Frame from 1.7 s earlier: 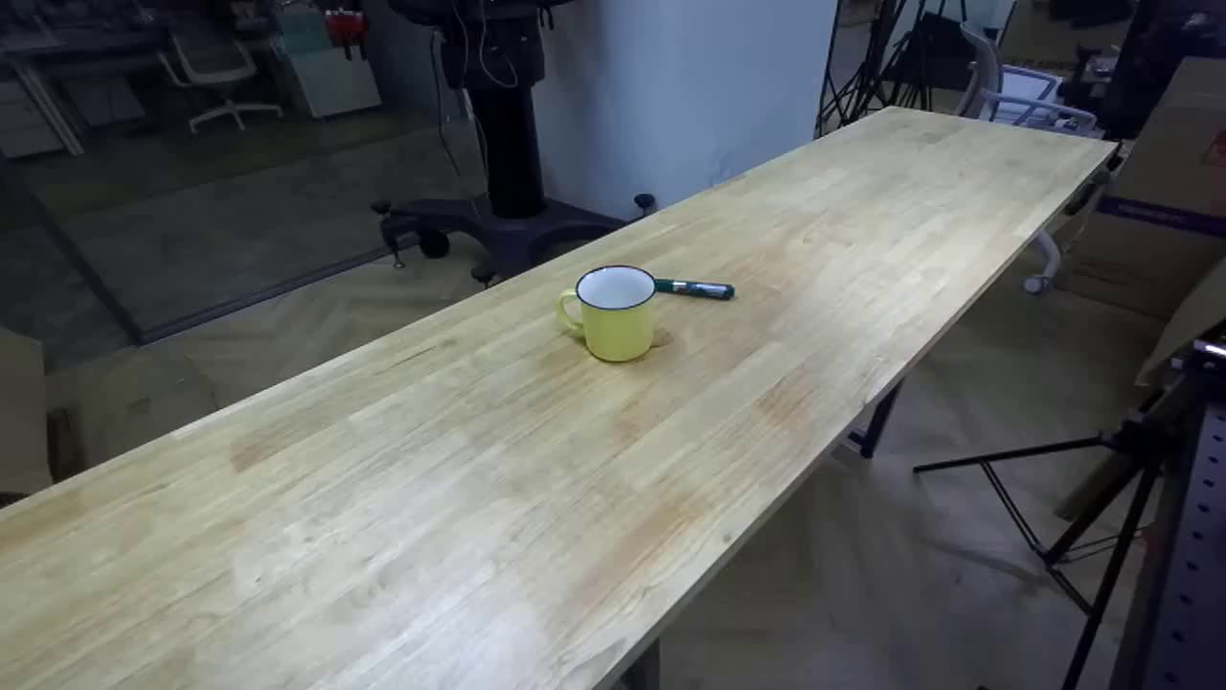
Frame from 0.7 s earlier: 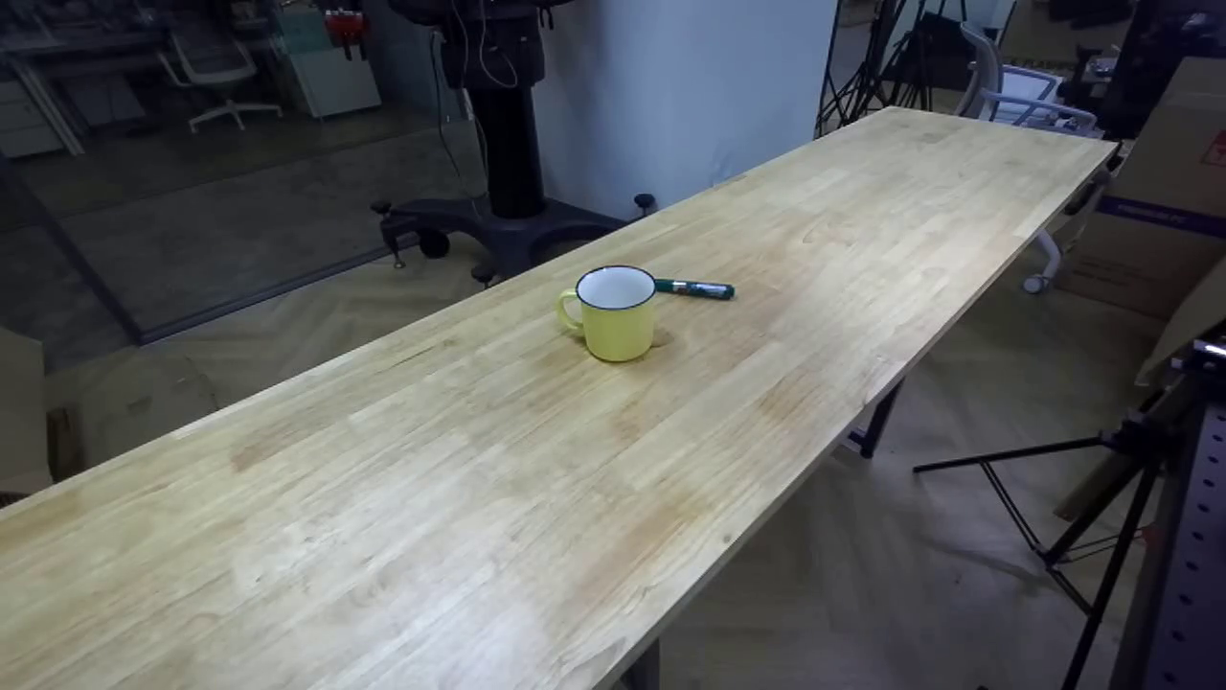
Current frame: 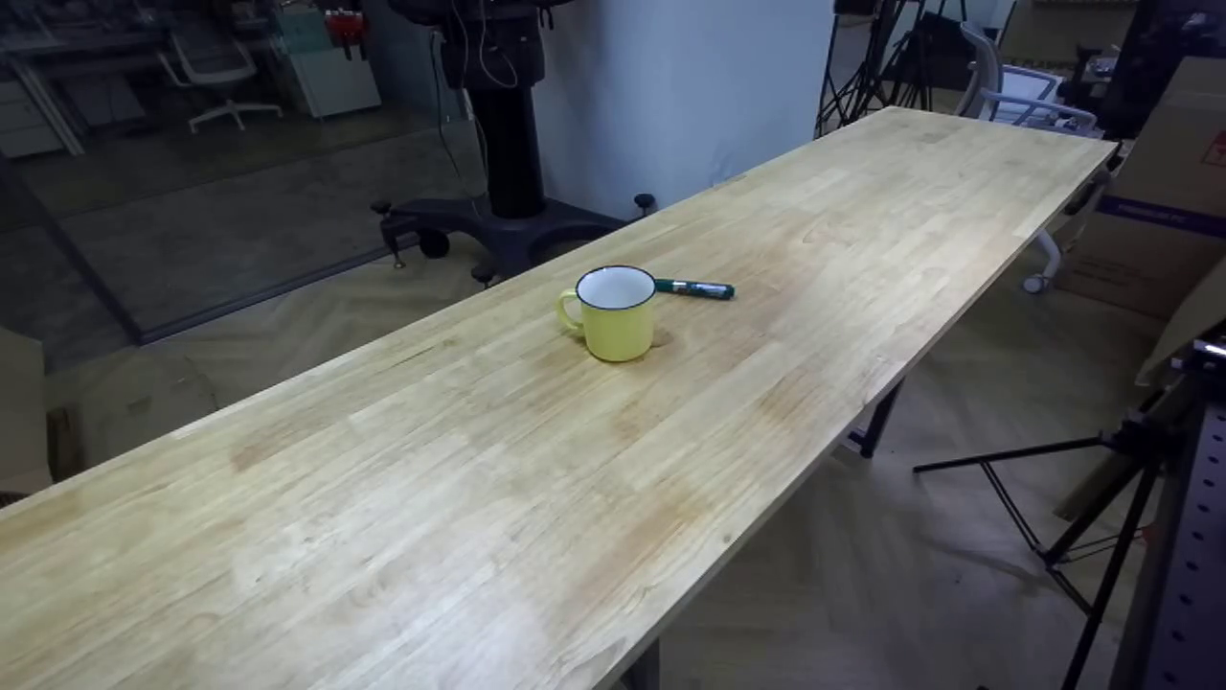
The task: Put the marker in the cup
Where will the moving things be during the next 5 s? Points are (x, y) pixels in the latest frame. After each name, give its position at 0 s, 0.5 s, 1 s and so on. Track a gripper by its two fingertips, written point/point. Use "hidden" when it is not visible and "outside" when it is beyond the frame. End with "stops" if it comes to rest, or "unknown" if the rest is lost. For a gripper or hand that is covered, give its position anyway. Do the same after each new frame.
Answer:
gripper: outside/(856, 9) (833, 11)/(787, 38) (811, 20)/(761, 46) (736, 68)/(688, 98) (735, 115)/(709, 143) (728, 116)/(710, 146) (685, 174)/(675, 215) (695, 208)/(682, 248) (699, 212)/(687, 251) (716, 223)/(705, 256) (710, 240)/(704, 274)

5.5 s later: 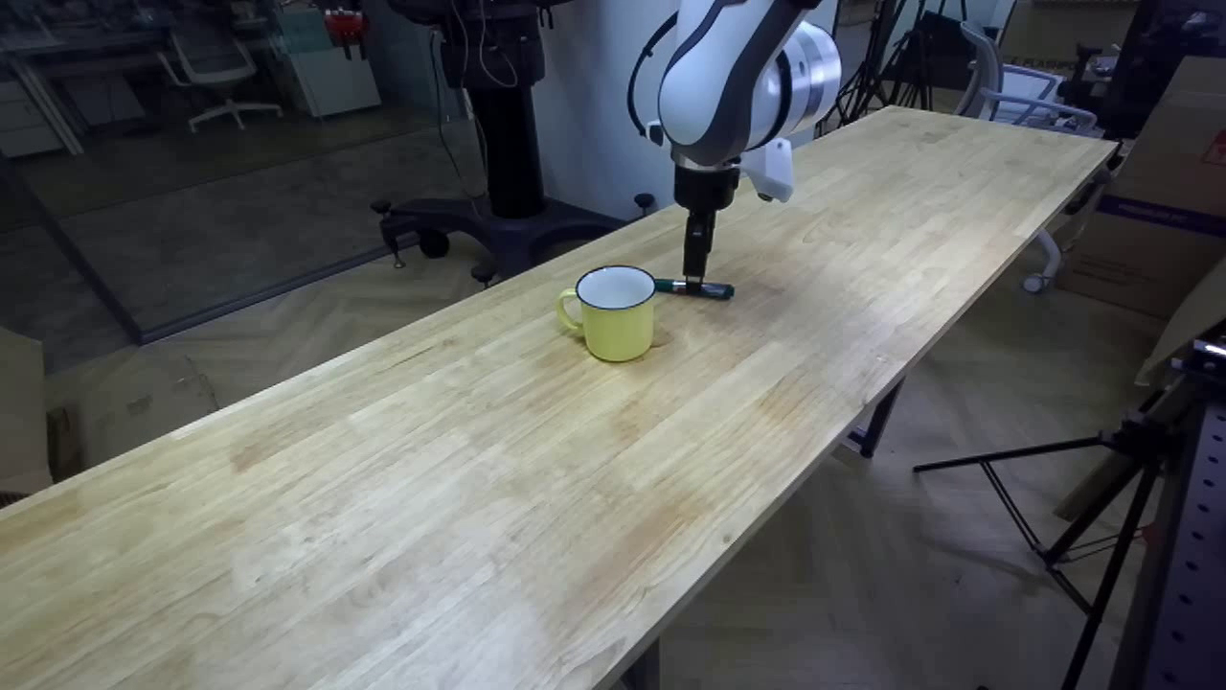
green marker: (692, 288) (692, 286) (692, 273) (692, 260) (686, 206) (659, 180) (615, 189) (603, 204) (598, 221) (595, 229) (588, 234)
gripper: (700, 258)/(695, 291) (694, 275)/(692, 290) (691, 279)/(690, 287) (689, 258)/(687, 266) (702, 212)/(698, 221) (650, 162)/(645, 173) (614, 182)/(606, 192) (603, 198)/(596, 208) (600, 216)/(593, 226) (599, 222)/(592, 232) (588, 229)/(582, 240)

